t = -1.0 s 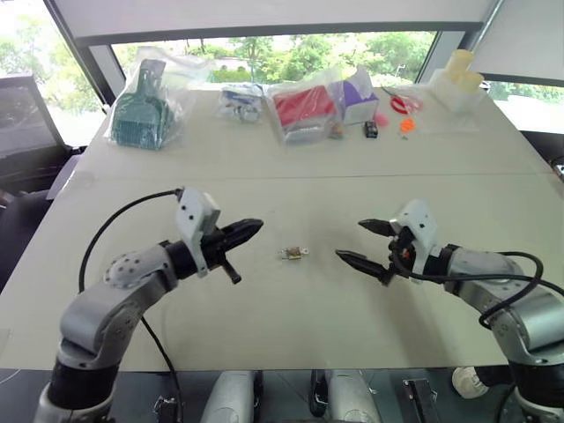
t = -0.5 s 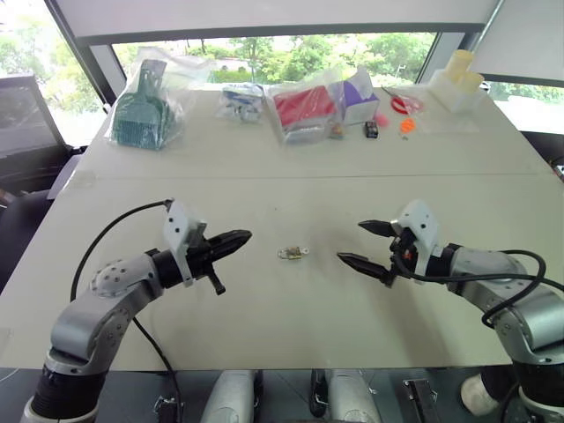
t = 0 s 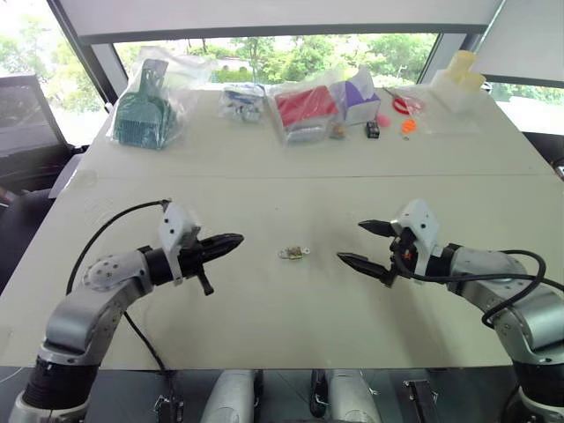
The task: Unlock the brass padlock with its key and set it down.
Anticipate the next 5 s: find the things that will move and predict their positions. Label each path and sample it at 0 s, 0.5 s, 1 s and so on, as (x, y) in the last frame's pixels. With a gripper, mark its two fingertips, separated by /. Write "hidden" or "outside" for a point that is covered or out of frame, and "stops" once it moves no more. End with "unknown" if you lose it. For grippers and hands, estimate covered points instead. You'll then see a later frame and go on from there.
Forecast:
brass padlock: (291, 253) (291, 253) (291, 253) (290, 252) (278, 248) (276, 234) (274, 220) (273, 214) stops
small silver key: (304, 251) (304, 251) (304, 251) (303, 251) (291, 247) (290, 233) (288, 220) (287, 214) (286, 212) (288, 210) hidden
left gripper: (243, 236)/(244, 239) (266, 227)/(273, 263) (277, 237)/(281, 266) (287, 243)/(290, 261) (282, 241)/(284, 254) (280, 227)/(282, 241) (278, 213)/(280, 227) (277, 207)/(279, 222) (275, 206)/(278, 220) (277, 205)/(280, 219) (276, 198)/(280, 216)
right gripper: (358, 224)/(337, 254) (360, 219)/(337, 249) (363, 220)/(339, 250) (362, 217)/(337, 248) (344, 219)/(322, 250) (321, 216)/(308, 235) (298, 213)/(295, 221) (288, 212)/(289, 215) (283, 210)/(284, 214) (282, 201)/(284, 222) (278, 198)/(281, 219)

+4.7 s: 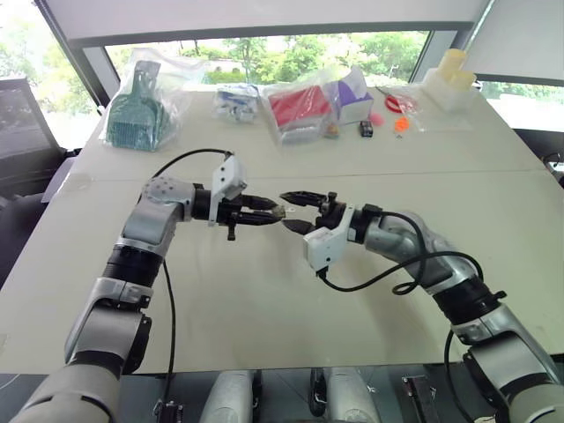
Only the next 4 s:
brass padlock: (274, 211) (275, 210) (276, 208) (274, 208) (270, 208) (268, 211) (275, 212) (283, 212) (293, 216)
small silver key: (290, 210) hidden hidden hidden hidden hidden hidden hidden (308, 219)
left gripper: (279, 205)/(281, 219) (274, 193)/(279, 214) (270, 180)/(277, 210) (265, 189)/(271, 207) (265, 205)/(265, 208) (261, 208)/(261, 211) (257, 212)/(257, 215) (251, 215)/(251, 217) (246, 219)/(246, 221)
right gripper: (279, 196)/(282, 221) (277, 199)/(280, 217) (275, 202)/(277, 212) (271, 201)/(275, 211) (269, 202)/(271, 211) (268, 205)/(271, 214) (276, 207)/(279, 216) (284, 209)/(287, 217) (292, 210)/(294, 224)

